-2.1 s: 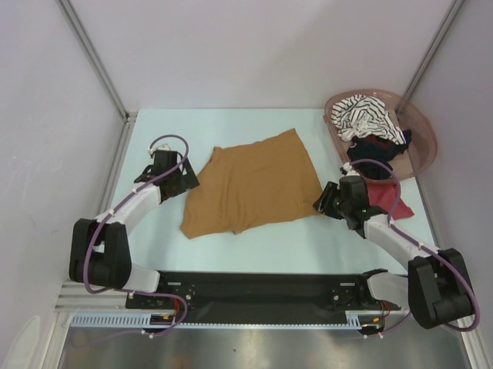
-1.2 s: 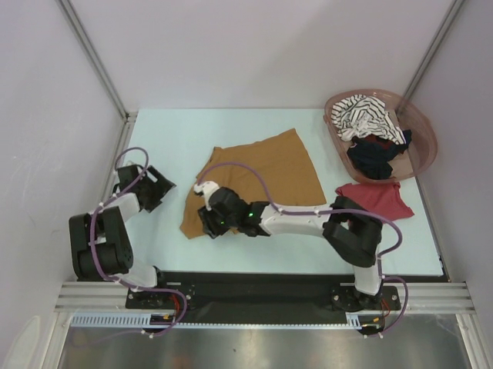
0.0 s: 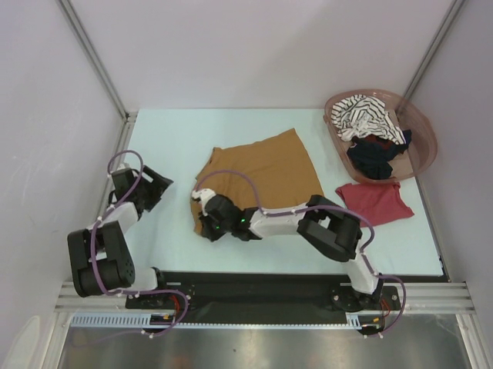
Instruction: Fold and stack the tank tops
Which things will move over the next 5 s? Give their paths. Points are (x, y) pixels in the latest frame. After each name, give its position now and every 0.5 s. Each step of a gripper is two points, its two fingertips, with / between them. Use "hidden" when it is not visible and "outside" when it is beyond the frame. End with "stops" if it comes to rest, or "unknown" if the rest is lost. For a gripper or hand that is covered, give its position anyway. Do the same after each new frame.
brown tank top: (257, 186) (259, 185) (260, 185) (262, 184) (253, 184) (243, 183) (235, 183) stops
robot's left gripper: (160, 197)/(171, 182) (169, 194)/(181, 181) (180, 189)/(191, 179) (191, 182)/(200, 174) (198, 177)/(198, 177) (179, 159)/(179, 159) (163, 168)/(174, 158) (161, 165)/(176, 152) (170, 165)/(183, 155) (173, 165)/(183, 158) (174, 168)/(182, 163)
robot's right gripper: (204, 233)/(204, 233) (205, 216)/(205, 216) (224, 211)/(224, 211) (234, 210)/(234, 210) (234, 211)/(234, 211) (199, 220)/(199, 220) (168, 237)/(179, 227) (228, 201)/(238, 198) (278, 201)/(286, 201) (297, 212)/(301, 212) (299, 211)/(302, 211)

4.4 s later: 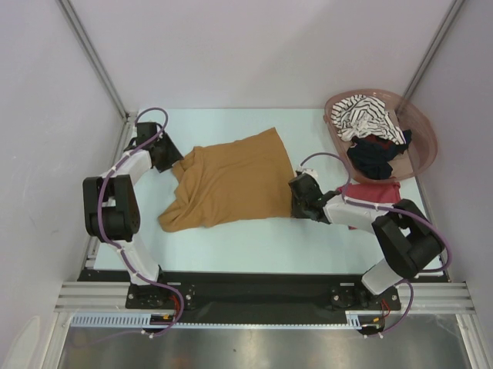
robot's left gripper: (172, 166)/(183, 158) (174, 167)/(184, 161) (175, 168)/(175, 168) (159, 158)/(165, 153) (174, 171)/(185, 164) (172, 173)/(175, 171) (168, 157)/(168, 157) (166, 179)/(176, 174) (171, 173)/(171, 173) (162, 162)/(162, 162) (153, 171)/(155, 170)
robot's right gripper: (294, 211)/(299, 211) (299, 211)/(302, 211) (300, 211)/(301, 211) (299, 209)/(299, 209) (296, 206)/(296, 206) (296, 205)/(296, 205) (295, 205)/(295, 205) stops

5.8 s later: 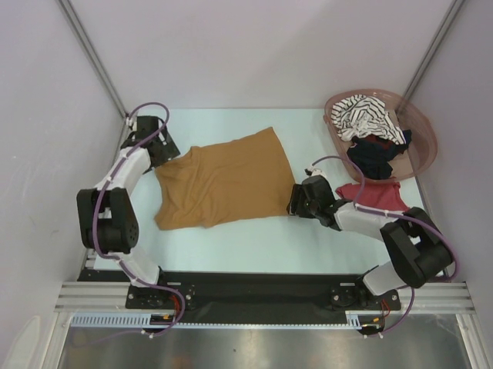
brown tank top: (228, 184) (228, 184) (230, 184) (233, 186) (235, 188) (235, 188) (236, 188) (238, 188) stops
robot's left gripper: (152, 168)/(173, 156) (162, 189)/(183, 177) (158, 191)/(178, 177) (175, 157)/(190, 150) (192, 157)/(200, 154) (199, 160)/(200, 160) (197, 150)/(197, 150) (195, 149)/(199, 148) (179, 156)/(198, 152) (156, 168)/(175, 159) (160, 170)/(172, 163)
robot's right gripper: (289, 208)/(303, 210) (298, 212)/(308, 213) (301, 212)/(301, 212) (309, 220)/(309, 220) (310, 221)/(310, 221) (310, 221)/(310, 221) (311, 223)/(311, 223) (311, 226)/(311, 226) (310, 227)/(321, 231) (307, 182)/(317, 184) (297, 165)/(306, 167)

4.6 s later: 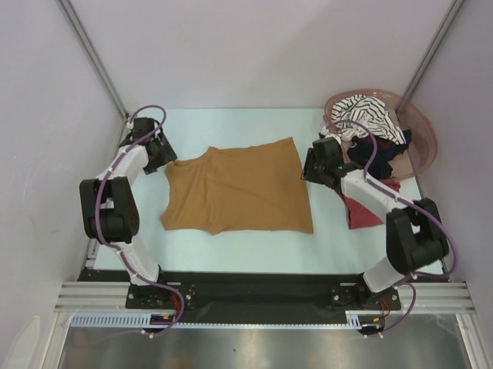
brown tank top: (240, 191) (240, 191) (240, 191) (242, 182) (244, 175) stops
robot's left gripper: (156, 170)/(172, 161) (163, 172)/(173, 165) (169, 170)/(169, 170) (171, 162)/(171, 162) (171, 154)/(178, 149) (163, 158)/(181, 146) (174, 185)/(193, 175) (185, 209)/(196, 196) (194, 220)/(203, 208) (202, 226)/(209, 217) (211, 220)/(218, 212)
robot's right gripper: (304, 174)/(313, 176) (294, 163)/(304, 165) (298, 162)/(300, 163) (302, 154)/(302, 154) (302, 147)/(309, 149) (295, 152)/(313, 157) (314, 181)/(330, 186) (311, 208)/(321, 214) (310, 212)/(316, 219) (312, 214)/(312, 214) (313, 211)/(313, 211)

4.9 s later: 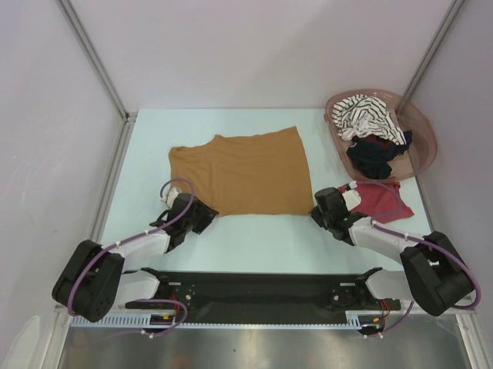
robot's left gripper: (210, 220)/(217, 212) (211, 219)/(216, 213) (218, 215)/(218, 215) (212, 217)/(212, 217) (212, 201)/(212, 201) (209, 191)/(209, 191) (210, 182)/(210, 182) (211, 175)/(211, 175) (204, 176)/(215, 168) (186, 170)/(207, 156) (163, 198)/(183, 182)
robot's right gripper: (313, 211)/(313, 211) (313, 211)/(313, 211) (315, 213)/(315, 213) (320, 217)/(320, 217) (320, 199)/(320, 199) (318, 184)/(318, 184) (315, 173)/(315, 173) (314, 172)/(314, 172) (312, 165)/(318, 169) (311, 160)/(327, 171) (302, 180)/(313, 185)

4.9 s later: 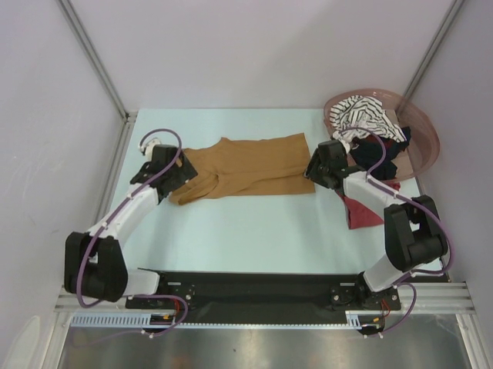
robot's left gripper: (170, 186)/(191, 172) (162, 203)/(179, 186) (168, 211)/(182, 192) (169, 212)/(180, 194) (174, 203)/(174, 203) (166, 192)/(167, 192) (155, 200)/(167, 178) (189, 192)/(212, 184) (207, 203)/(220, 196) (214, 201)/(220, 193) (217, 193)/(217, 193)
robot's right gripper: (305, 174)/(315, 178) (302, 188)/(314, 193) (305, 188)/(316, 196) (308, 189)/(309, 189) (309, 190)/(309, 190) (309, 190)/(309, 190) (310, 194)/(310, 194) stops

